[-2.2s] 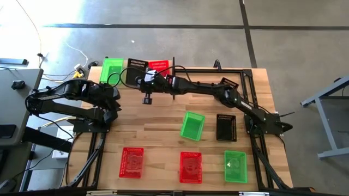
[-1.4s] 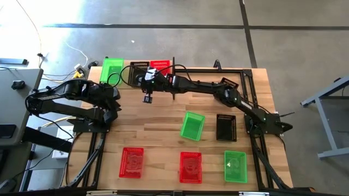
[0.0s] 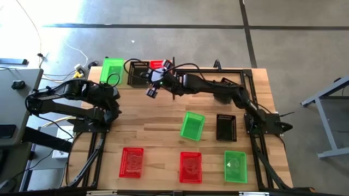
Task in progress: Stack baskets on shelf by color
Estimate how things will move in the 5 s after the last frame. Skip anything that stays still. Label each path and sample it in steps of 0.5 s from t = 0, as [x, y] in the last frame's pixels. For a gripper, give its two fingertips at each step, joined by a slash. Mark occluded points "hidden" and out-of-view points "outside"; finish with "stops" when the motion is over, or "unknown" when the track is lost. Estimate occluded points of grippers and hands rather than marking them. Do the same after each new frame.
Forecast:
red plastic basket: [131, 162] [131, 162] [131, 162] [131, 162] [131, 162] [132, 163] [133, 164] [140, 155] [150, 144] [156, 136] [160, 131]
robot's left gripper: [119, 107]/[121, 113] [113, 114]/[117, 118] [113, 126]/[118, 128] [114, 139]/[119, 141] [117, 151]/[122, 154] [120, 154]/[126, 156] [126, 155]/[127, 155] [134, 147]/[134, 147] [143, 138]/[143, 138] [151, 129]/[151, 129] [153, 125]/[153, 125]
robot's right gripper: [149, 75]/[151, 73] [152, 84]/[153, 81] [157, 97]/[158, 93] [158, 104]/[158, 101] [158, 111]/[159, 108] [159, 118]/[159, 115] [163, 139]/[162, 136] [161, 152]/[159, 149] [156, 158]/[155, 154] [157, 154]/[155, 148] [162, 147]/[161, 141]

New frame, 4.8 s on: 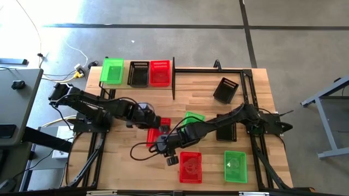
red plastic basket: [158, 132] [162, 129] [165, 128] [168, 128] [168, 117] [167, 103] [165, 83] [162, 64] [161, 60] [162, 53] [162, 59]
robot's left gripper: [152, 126]/[152, 126] [155, 124]/[155, 124] [154, 124]/[155, 124] [153, 124]/[157, 125] [151, 121]/[154, 122] [146, 103]/[149, 104] [144, 98]/[146, 100] [137, 99]/[140, 102] stops
robot's right gripper: [160, 151]/[159, 144] [163, 143]/[163, 138] [164, 142]/[164, 141] [171, 142]/[171, 142] [176, 141]/[176, 141] [171, 127]/[171, 127] [163, 98]/[163, 98] [161, 75]/[161, 75] [160, 75]/[160, 75] [160, 68]/[160, 68] [160, 75]/[160, 75]

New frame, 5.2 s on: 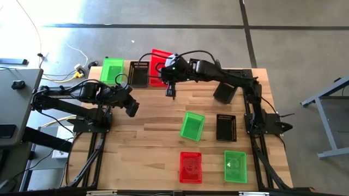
red plastic basket: [161, 64] [160, 68] [160, 70] stops
robot's right gripper: [160, 79]/[160, 79] [161, 81]/[161, 81] [162, 83]/[162, 83] [162, 83]/[162, 83] [161, 81]/[162, 79] [161, 78]/[161, 74] [170, 87]/[172, 83] [181, 106]/[182, 102] [194, 119]/[195, 115] [199, 124]/[202, 120] [203, 123]/[206, 122]

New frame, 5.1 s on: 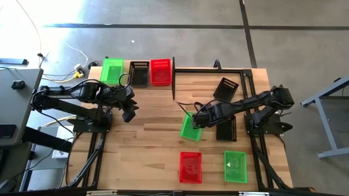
green plastic basket: [193, 126] [192, 126] [186, 122] [177, 116] [172, 113] [169, 112] [164, 112] [159, 112] [157, 110] [151, 105] [135, 91]
robot's left gripper: [137, 104]/[139, 108] [140, 103]/[141, 107] [149, 103]/[149, 108] [153, 110]/[153, 115] [158, 118]/[157, 123] [161, 124]/[160, 129] [160, 123]/[159, 128] [157, 121]/[157, 123] [156, 124]/[156, 124] [148, 119]/[148, 119] [133, 106]/[133, 106]
robot's right gripper: [202, 123]/[205, 122] [201, 122]/[205, 122] [195, 118]/[196, 118] [185, 110]/[185, 110] [183, 105]/[183, 105] [176, 109]/[176, 109] [173, 106]/[173, 106] [169, 105]/[169, 105] [168, 106]/[170, 106] [168, 98]/[173, 96] [170, 95]/[174, 93]

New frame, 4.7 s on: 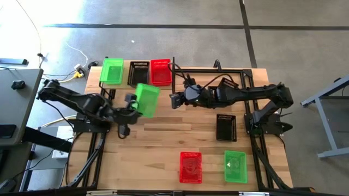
green plastic basket: [146, 100] [125, 83] [111, 69] [108, 67] [111, 66] [109, 63] [111, 64] [113, 65] [114, 67] stops
robot's left gripper: [142, 114]/[142, 114] [126, 98]/[126, 98] [114, 83]/[114, 83] [109, 83]/[109, 83] [112, 79]/[112, 79] [111, 77]/[111, 77] [110, 76]/[110, 76] [111, 78]/[111, 78] [114, 79]/[114, 79] stops
robot's right gripper: [170, 95]/[174, 94] [170, 94]/[175, 92] [170, 92]/[175, 89] [170, 88]/[174, 85] [172, 84]/[175, 81] [173, 83]/[175, 79] [173, 81]/[176, 77] [173, 81]/[176, 77] [174, 82]/[177, 78] stops

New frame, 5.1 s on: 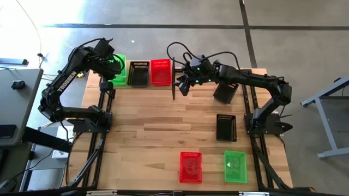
robot's left gripper: [115, 78]/[115, 78] [114, 76]/[114, 79] [114, 75]/[115, 80] [115, 72]/[117, 76] [112, 71]/[116, 73] [110, 71]/[115, 72] [114, 77]/[119, 78] [108, 74]/[113, 74] [100, 69]/[105, 70] [101, 69]/[107, 70] [105, 71]/[110, 71]

